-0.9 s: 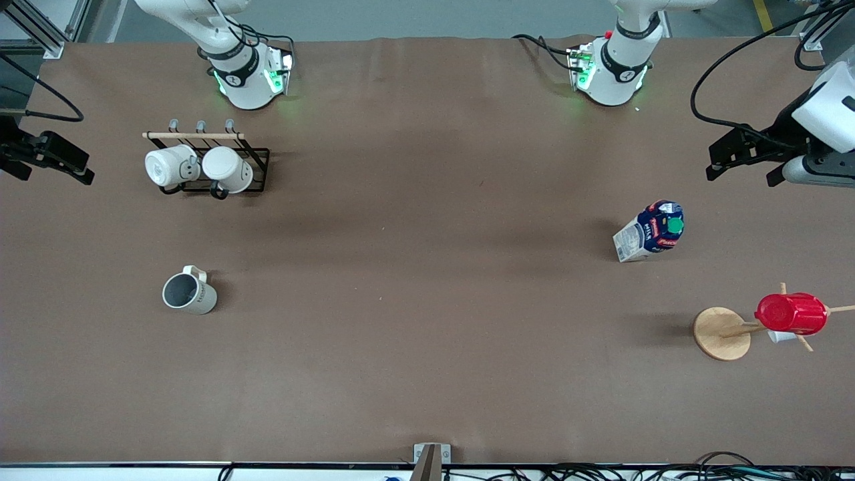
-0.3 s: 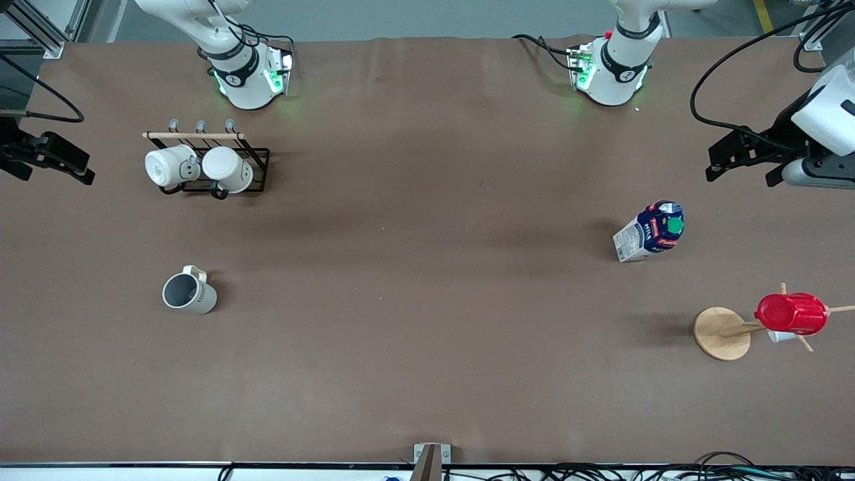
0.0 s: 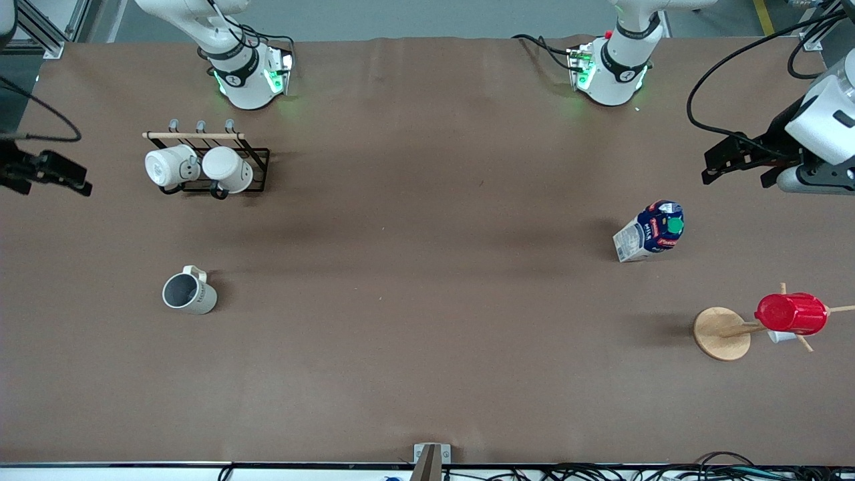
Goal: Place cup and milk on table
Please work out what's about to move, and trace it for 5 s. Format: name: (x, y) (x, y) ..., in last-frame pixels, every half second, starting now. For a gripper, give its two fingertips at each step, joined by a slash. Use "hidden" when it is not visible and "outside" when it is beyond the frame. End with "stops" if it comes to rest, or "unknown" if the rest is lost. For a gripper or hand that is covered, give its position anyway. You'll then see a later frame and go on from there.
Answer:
white mug with grey interior: (190, 291) (190, 291) (190, 291) (190, 291) (197, 289) (255, 287) (373, 259) (424, 241) stops
blue and white milk carton: (649, 231) (649, 231) (649, 231) (649, 231) (649, 231) (649, 231) (650, 232) (664, 243) (663, 242) (578, 238) (519, 235)
robot's left gripper: (706, 180)/(760, 183) (684, 203)/(733, 204) (668, 218)/(711, 218) (660, 218)/(700, 217) (652, 220)/(691, 219) (646, 222)/(684, 221) (647, 226)/(675, 225) (665, 234)/(672, 234) (666, 229)/(670, 229) (580, 218)/(584, 218) (500, 220)/(504, 221)
robot's right gripper: (32, 190)/(87, 191) (78, 263)/(120, 261) (134, 298)/(173, 294) (155, 298)/(181, 294) (175, 292)/(177, 292) (238, 293)/(240, 293) (361, 256)/(363, 256) (410, 236)/(411, 237) (402, 237)/(416, 239) (351, 251)/(389, 262) (173, 251)/(220, 268)

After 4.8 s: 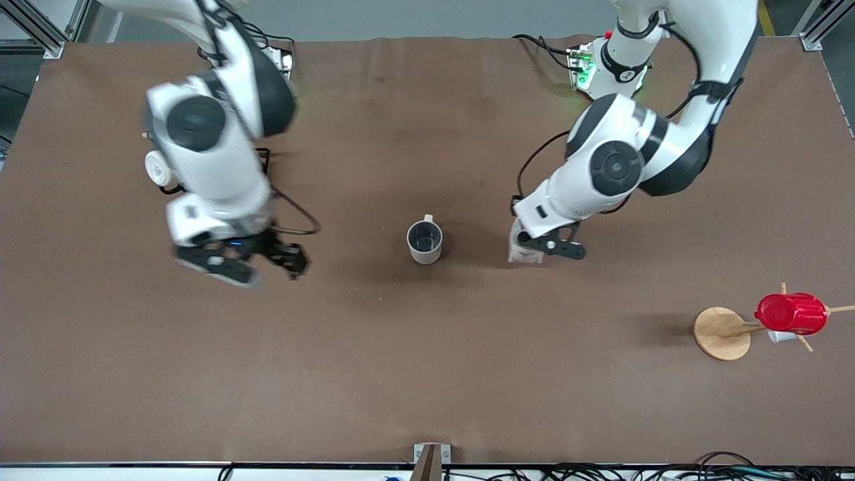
blue and white milk carton: (529, 235) (505, 235) (481, 235) (468, 235) stops
robot's left gripper: (529, 218)/(532, 219) (481, 222)/(484, 223) (465, 214)/(468, 215) (465, 221)/(468, 222) (465, 227)/(469, 228) (459, 226)/(474, 230) (451, 229)/(490, 239) (524, 222)/(568, 236) (622, 227)/(671, 232) (690, 201)/(745, 202) (699, 177)/(756, 179)
robot's right gripper: (251, 259)/(294, 275) (117, 226)/(165, 244) (46, 192)/(97, 204) (38, 168)/(93, 176) (42, 173)/(97, 180) (48, 178)/(102, 185) (58, 182)/(112, 188) stops

